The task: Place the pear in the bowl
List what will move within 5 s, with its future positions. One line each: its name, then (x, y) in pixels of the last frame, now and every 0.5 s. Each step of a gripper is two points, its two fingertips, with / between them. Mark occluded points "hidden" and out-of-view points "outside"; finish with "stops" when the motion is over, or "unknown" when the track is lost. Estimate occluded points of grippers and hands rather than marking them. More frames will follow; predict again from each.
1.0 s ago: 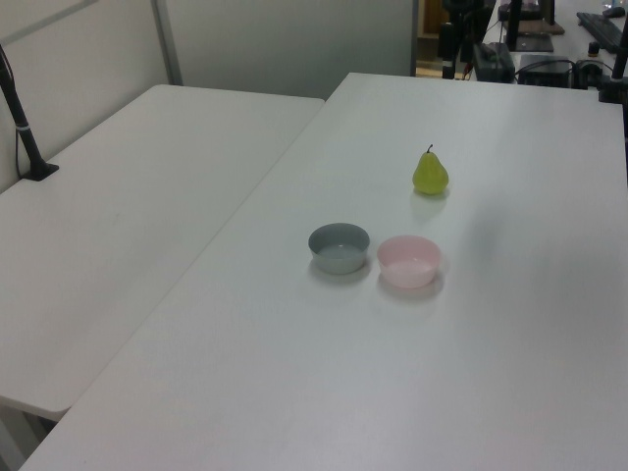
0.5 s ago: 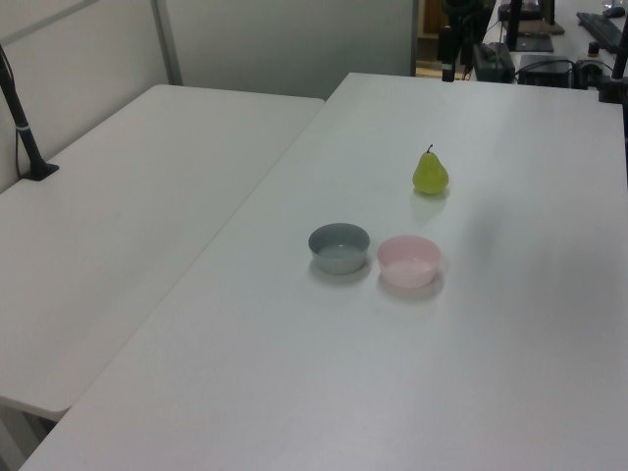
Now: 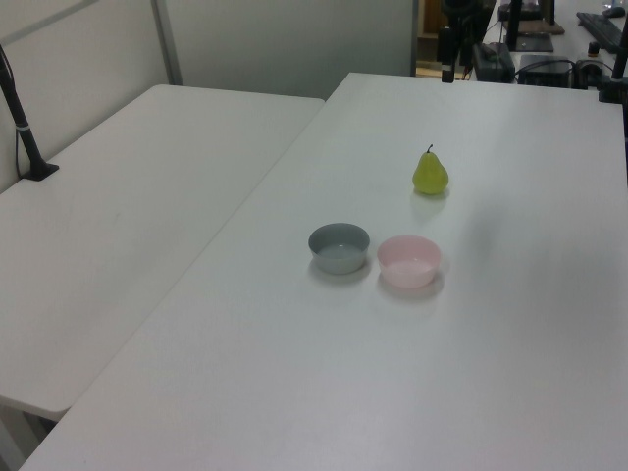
green pear: (430, 175) (430, 175) (430, 175) (430, 175) (430, 175) (430, 175) (430, 176) (433, 153) (437, 122) (422, 160) (420, 200)
gripper: (465, 67)/(448, 82) (461, 72)/(447, 88) (465, 73)/(457, 89) (458, 104)/(451, 121) (447, 130)/(441, 148) (440, 156)/(436, 176) (434, 172)/(431, 189) (433, 163)/(431, 179) (441, 117)/(437, 132) (424, 157)/(421, 176) (423, 194)/(422, 217)

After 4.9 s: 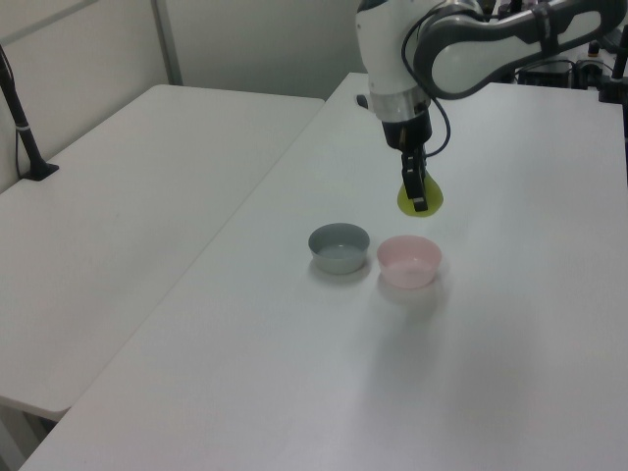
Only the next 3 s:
green pear: (420, 192) (418, 236) (416, 251) (409, 249) stops
gripper: (423, 188)/(421, 210) (419, 229)/(418, 254) (418, 242)/(416, 266) (414, 229)/(411, 260) (421, 178)/(414, 206) (464, 86)/(452, 107) (479, 68)/(464, 86)

